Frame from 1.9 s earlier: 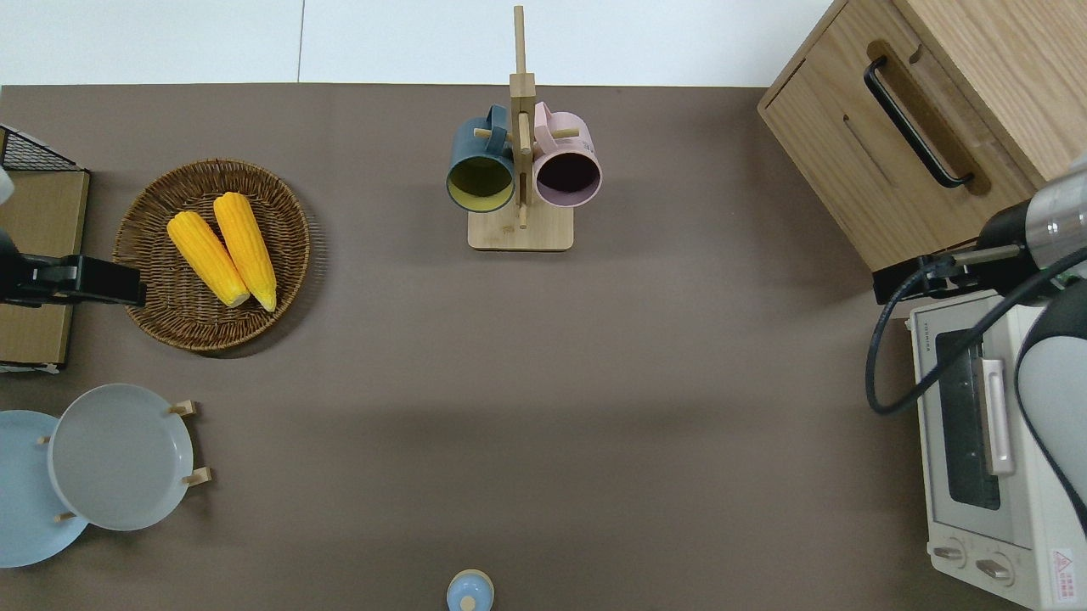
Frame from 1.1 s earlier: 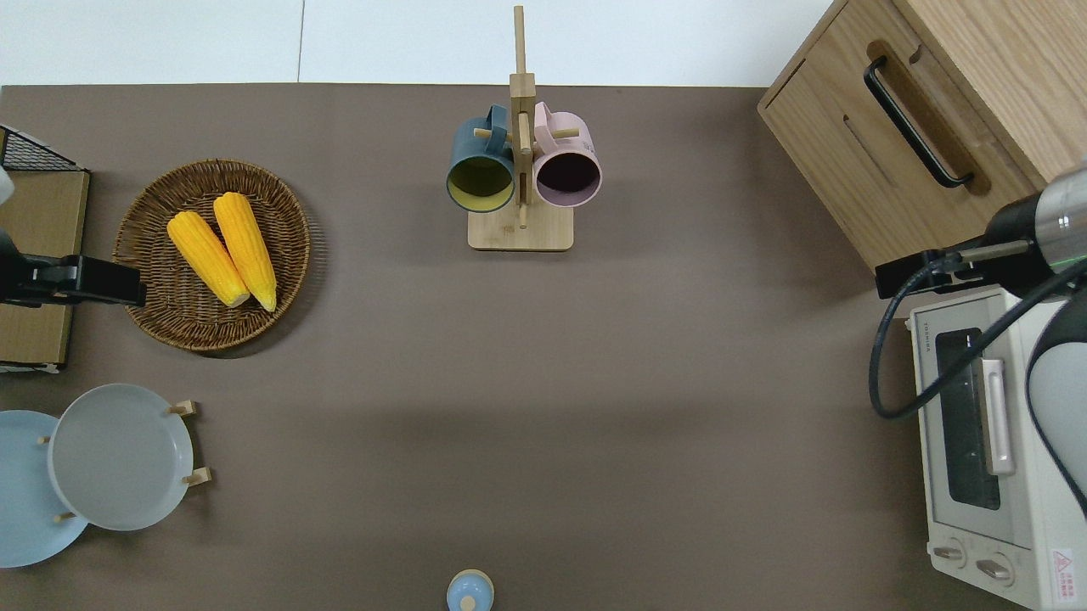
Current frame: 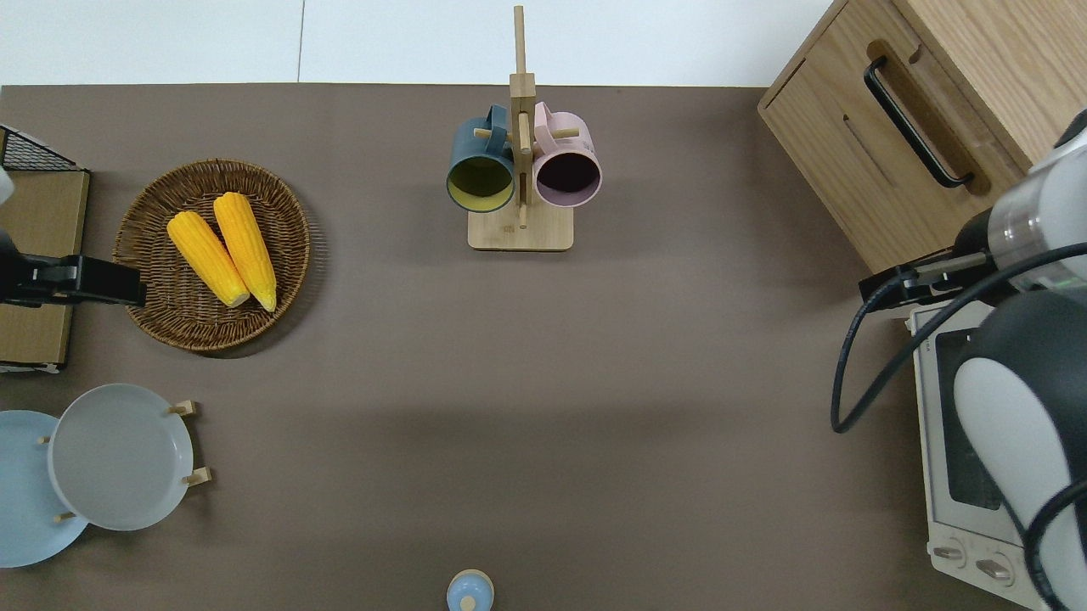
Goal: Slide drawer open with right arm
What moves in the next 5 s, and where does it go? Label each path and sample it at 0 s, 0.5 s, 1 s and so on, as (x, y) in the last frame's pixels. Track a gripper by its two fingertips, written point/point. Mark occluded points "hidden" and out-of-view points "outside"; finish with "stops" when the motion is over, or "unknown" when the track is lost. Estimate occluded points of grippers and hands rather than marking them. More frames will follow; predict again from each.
right gripper: outside outside (1039, 238)/(1019, 248) (992, 187)/(975, 199) (941, 148)/(926, 161) (881, 137)/(867, 150) (866, 129)/(851, 141) (892, 116)/(874, 129) (919, 102)/(900, 116) (942, 96)/(920, 112) (946, 95)/(924, 110)

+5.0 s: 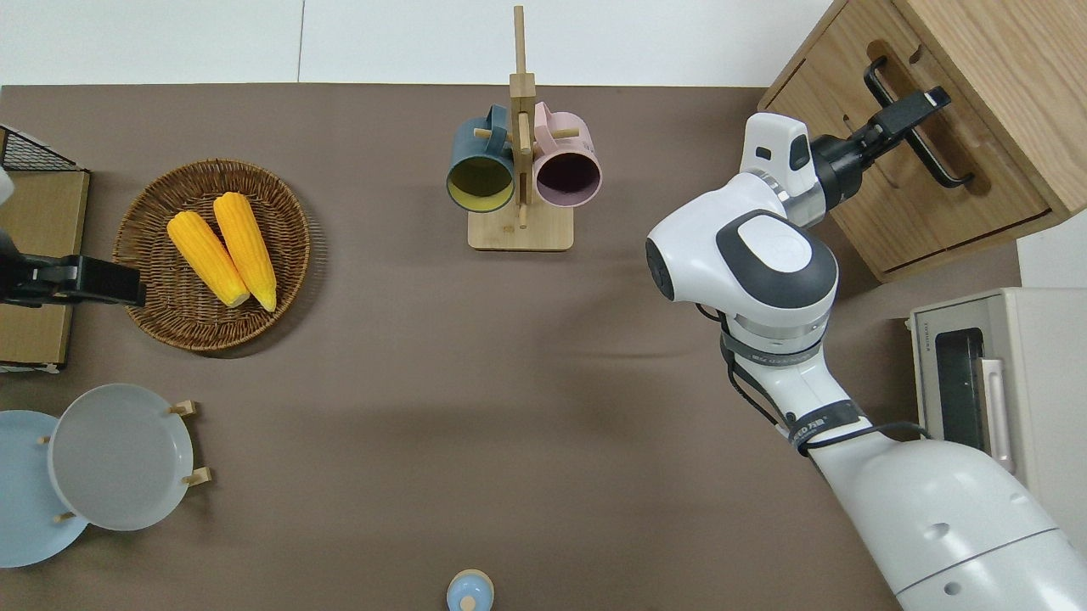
wooden drawer with black handle: (1019, 71) (1019, 71) (1019, 71) (997, 84) (955, 108) (918, 129) (896, 143) (867, 160) (847, 174) stops
small green carton: hidden hidden hidden (956, 131) (930, 147) (892, 169) (870, 182) (842, 201) (823, 214) stops
right gripper: (946, 95)/(924, 110) (945, 96)/(924, 110) (932, 107)/(921, 116) (901, 126)/(895, 133) (852, 154)/(848, 161) (810, 179)/(806, 186) (783, 194)/(780, 201) (751, 213)/(750, 220) (730, 228)/(728, 234) stops

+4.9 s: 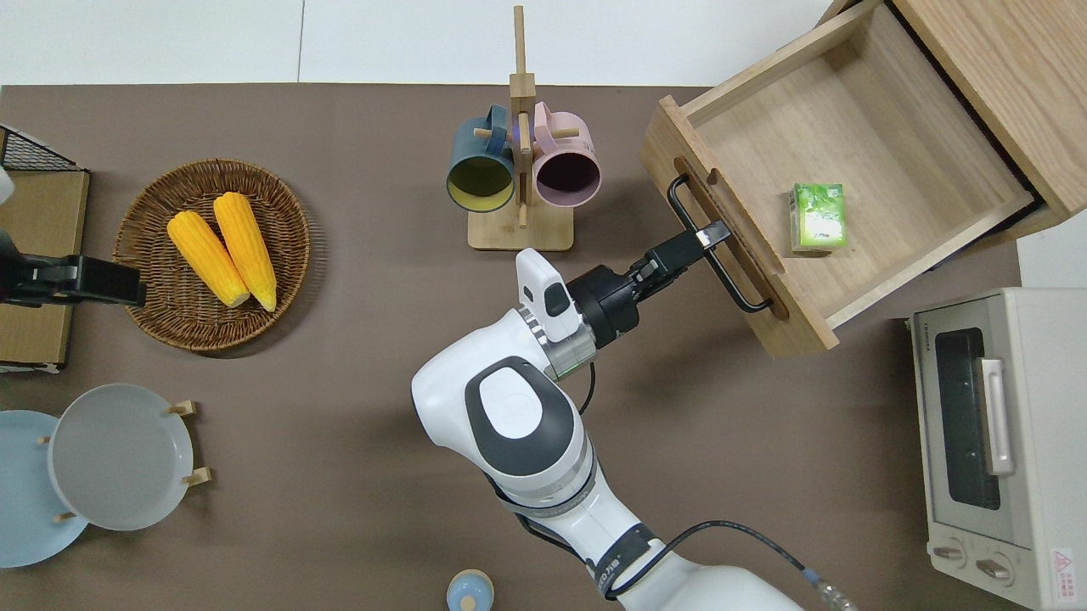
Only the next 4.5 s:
right gripper: (727, 229)/(725, 236) (721, 230)/(716, 240) (710, 243)/(705, 251) (699, 254)/(695, 262) (694, 265)/(690, 276) (783, 260)/(776, 275) (968, 277)/(952, 290) outside outside outside

